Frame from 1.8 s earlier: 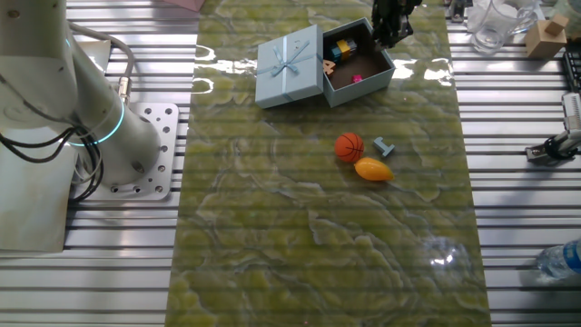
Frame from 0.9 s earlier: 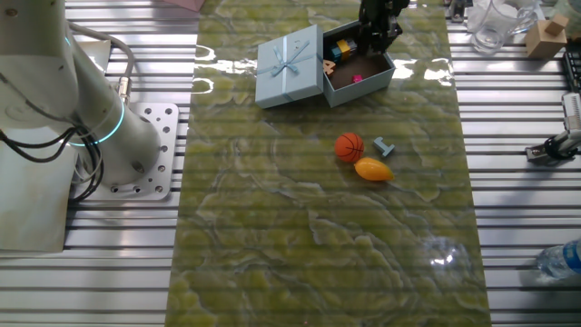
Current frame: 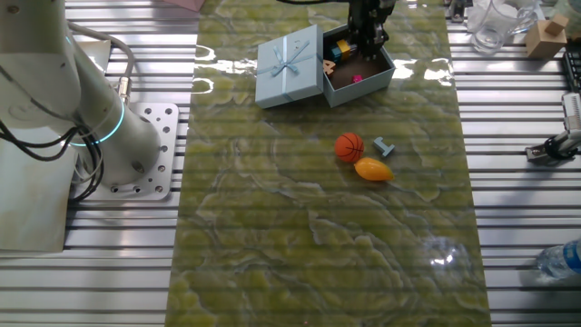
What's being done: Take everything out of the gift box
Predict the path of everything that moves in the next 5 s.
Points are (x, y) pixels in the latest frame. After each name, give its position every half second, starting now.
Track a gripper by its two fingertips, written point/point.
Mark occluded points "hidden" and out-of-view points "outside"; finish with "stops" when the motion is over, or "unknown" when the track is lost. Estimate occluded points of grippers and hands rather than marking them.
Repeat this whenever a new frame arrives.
gripper: (354, 47)/(360, 61) (353, 48)/(360, 62) (352, 50)/(362, 61) (351, 56)/(359, 62) (346, 58)/(360, 65) (347, 58)/(361, 66) (342, 58)/(365, 66) (338, 67)/(363, 70) (345, 73)/(371, 74) (353, 79)/(378, 78) (365, 81)/(384, 80)

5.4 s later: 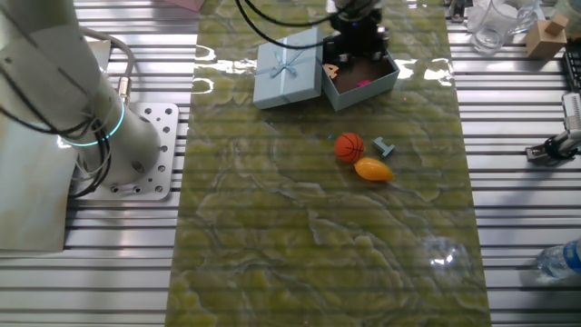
gripper: (355, 71)/(372, 71) (341, 64)/(359, 65) (343, 65)/(360, 68) (344, 62)/(360, 68) (348, 60)/(360, 67) (350, 64)/(357, 69) (347, 63)/(358, 73) (349, 68)/(354, 75) (350, 71)/(354, 77) (353, 73)/(359, 84) (353, 72)/(359, 85)

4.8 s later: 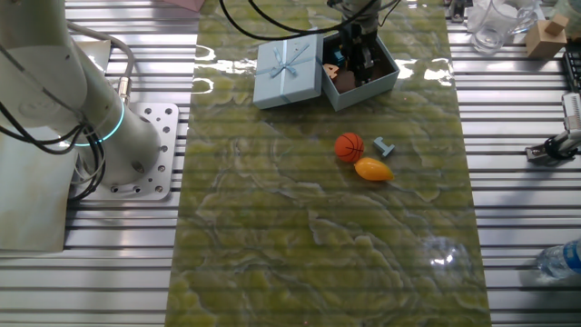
gripper: (352, 71)/(358, 84) (354, 70)/(359, 84) (356, 70)/(360, 84) (359, 70)/(362, 84) (362, 71)/(365, 85) (363, 71)/(365, 78) (358, 65)/(361, 78) (360, 66)/(362, 78) (361, 68)/(363, 80) stops

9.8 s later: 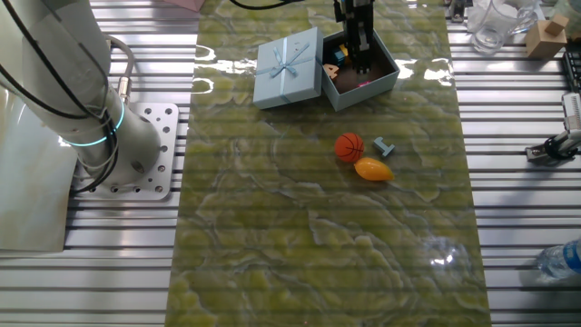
gripper: (358, 72)/(361, 81) (357, 72)/(361, 80) (357, 72)/(361, 81) (362, 85)/(366, 96) (362, 84)/(365, 96) (364, 84)/(367, 95) (366, 87)/(367, 92) stops

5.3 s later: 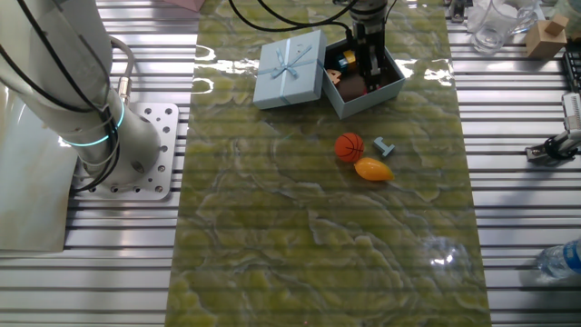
pink toy letter: (372, 90) (371, 90) (369, 86) (364, 79) (357, 80) (350, 86) (349, 92) (355, 102) (362, 110) (366, 112) (372, 115)
gripper: (370, 86)/(371, 92) (369, 86)/(371, 91) (364, 79)/(366, 85) (361, 73)/(363, 79) (351, 75)/(354, 81) (346, 80)/(350, 85) (343, 87)/(347, 93) (350, 94)/(354, 100) (359, 104)/(364, 110) (363, 106)/(367, 112) (370, 110)/(374, 116)

